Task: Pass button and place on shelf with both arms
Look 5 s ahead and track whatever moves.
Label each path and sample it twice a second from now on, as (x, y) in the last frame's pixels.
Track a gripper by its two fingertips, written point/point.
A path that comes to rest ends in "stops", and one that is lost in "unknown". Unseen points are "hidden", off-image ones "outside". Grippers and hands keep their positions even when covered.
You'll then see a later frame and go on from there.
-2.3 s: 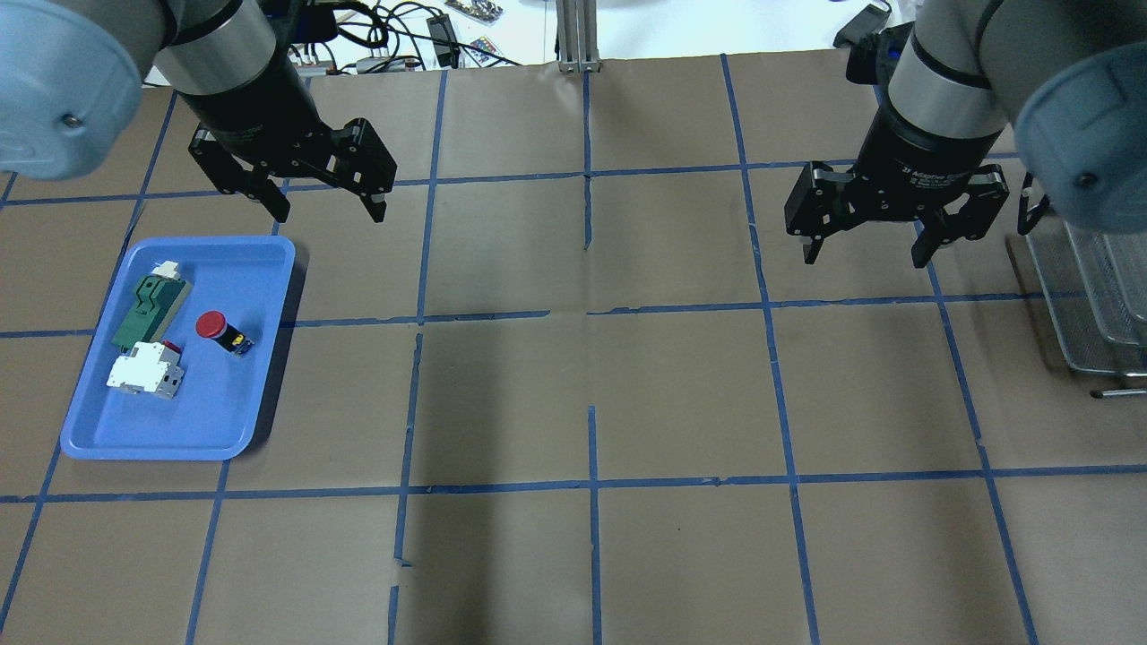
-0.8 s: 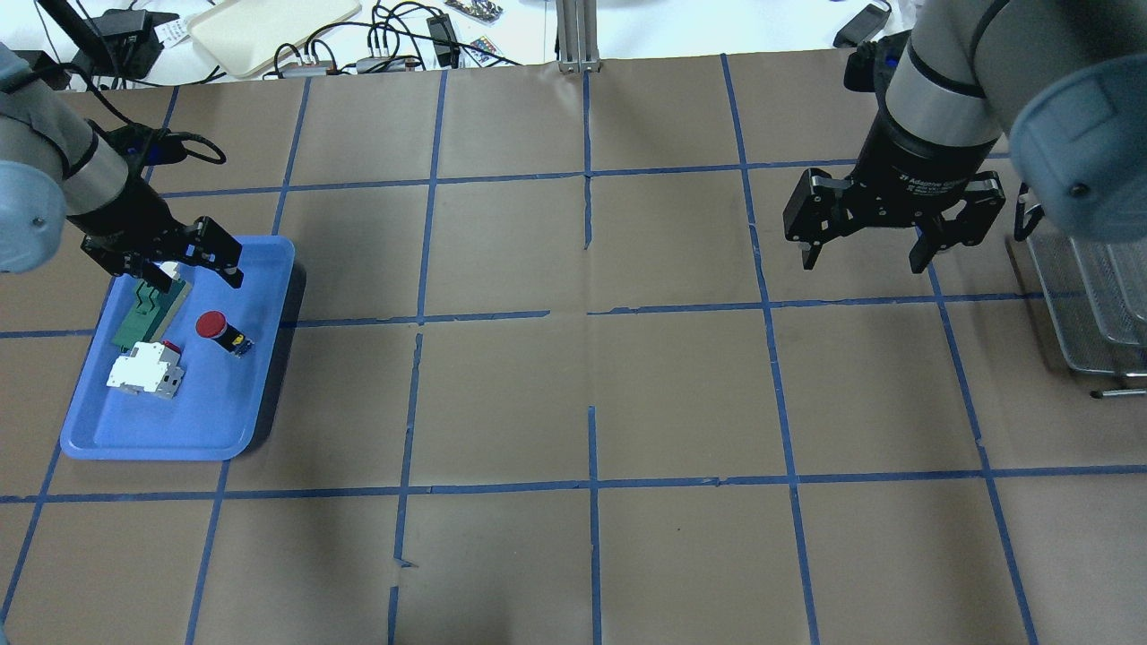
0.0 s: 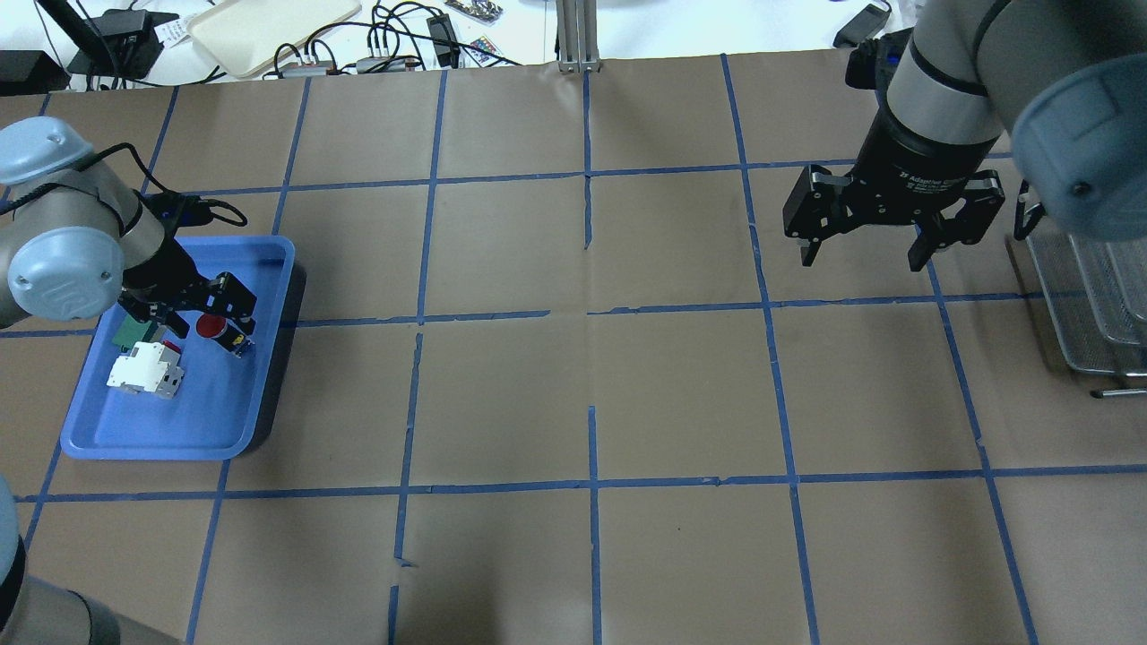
red push button: (222, 331) (222, 331) (222, 321) (237, 288) (332, 227) (456, 166) (548, 146) (608, 146) (633, 137) stops
robot's left gripper: (186, 330)/(247, 326) (199, 339)/(242, 337) (207, 334)/(230, 333) (218, 297)/(240, 295) (318, 244)/(333, 233) (468, 174)/(474, 150) (549, 172)/(552, 135) (611, 172)/(609, 131) (637, 163)/(635, 120) stops
robot's right gripper: (810, 260)/(909, 265) (774, 240)/(867, 271) (692, 189)/(757, 263) (690, 136)/(733, 225) (694, 127)/(723, 219) (698, 95)/(713, 191) (714, 76)/(721, 173) (704, 74)/(709, 178) (697, 112)/(699, 211) (693, 99)/(691, 198) (674, 95)/(671, 195)

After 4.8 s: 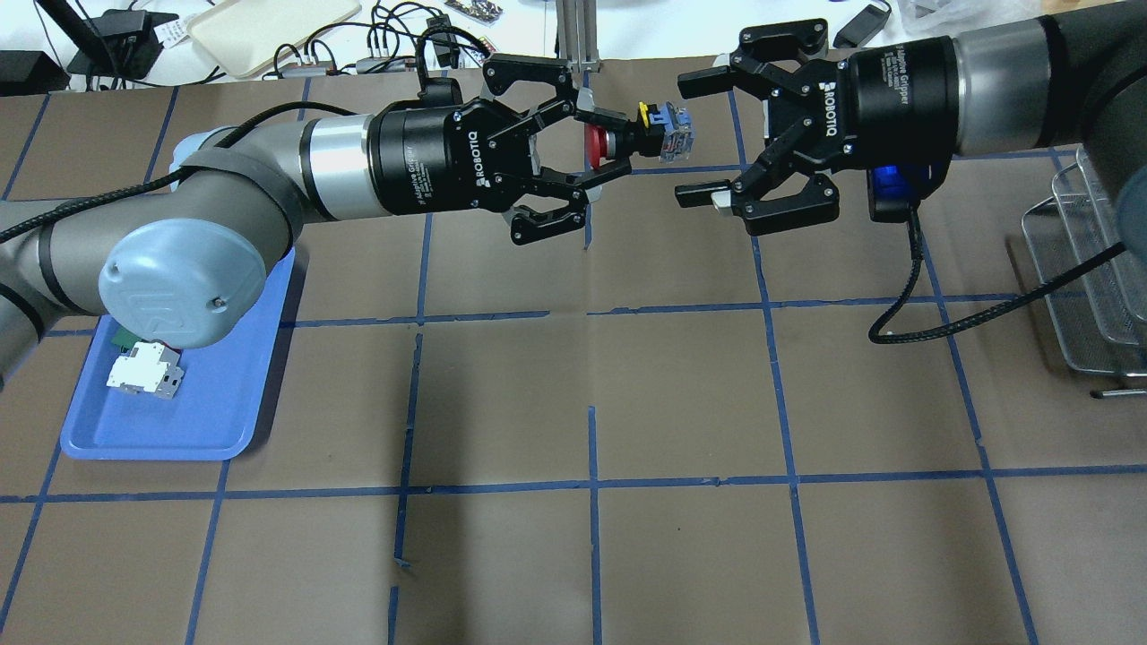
red push button: (638, 136) (638, 136) (639, 136) (648, 141) (647, 142) (712, 142) (788, 142) (863, 142) (1011, 154) hidden hidden
robot's left gripper: (639, 164)/(637, 121) (639, 164)/(637, 121) (639, 163)/(637, 120) (641, 163)/(639, 128) (640, 158)/(639, 129) (612, 201)/(612, 91) (532, 224)/(564, 132) (410, 255)/(473, 197) (290, 246)/(373, 221) (274, 201)/(364, 192) (296, 198)/(385, 199)
robot's right gripper: (678, 92)/(675, 192) (665, 104)/(663, 202) (660, 114)/(658, 204) (646, 135)/(644, 176) (645, 136)/(644, 174) (647, 132)/(646, 171) (715, 111)/(714, 151) (854, 118)/(862, 155) (996, 140)/(1021, 162) (1145, 162)/outside outside

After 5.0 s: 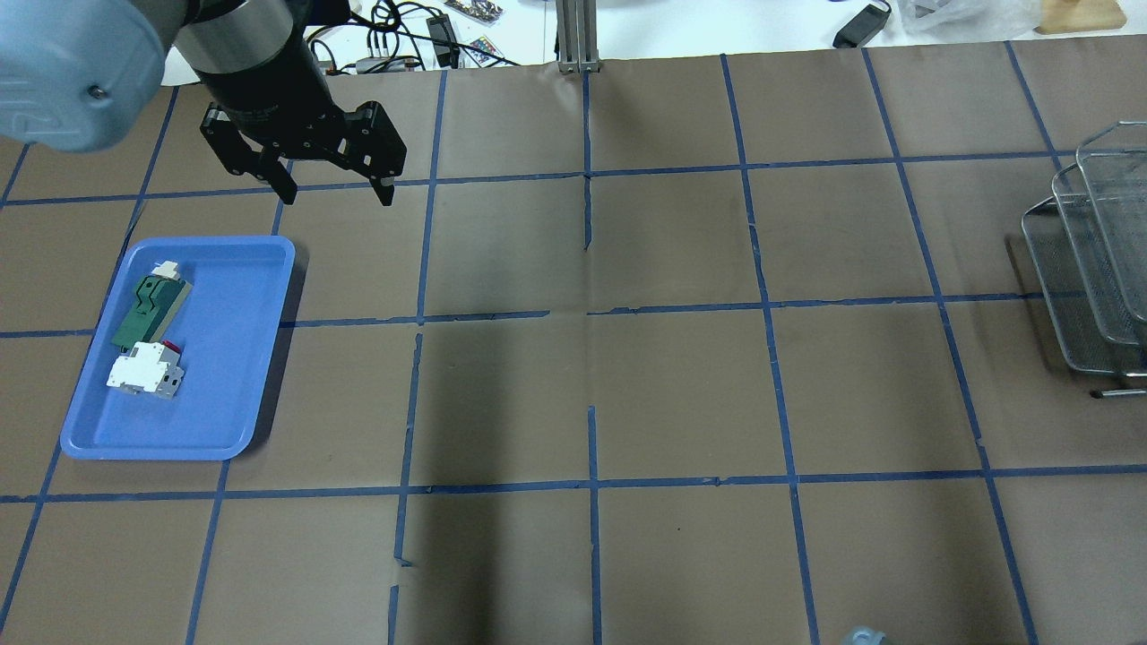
robot's right gripper: outside outside outside outside outside outside (1066, 188)/outside (871, 208)/(963, 205) (814, 266)/(908, 261) (810, 281)/(906, 277) (810, 281)/(907, 276)

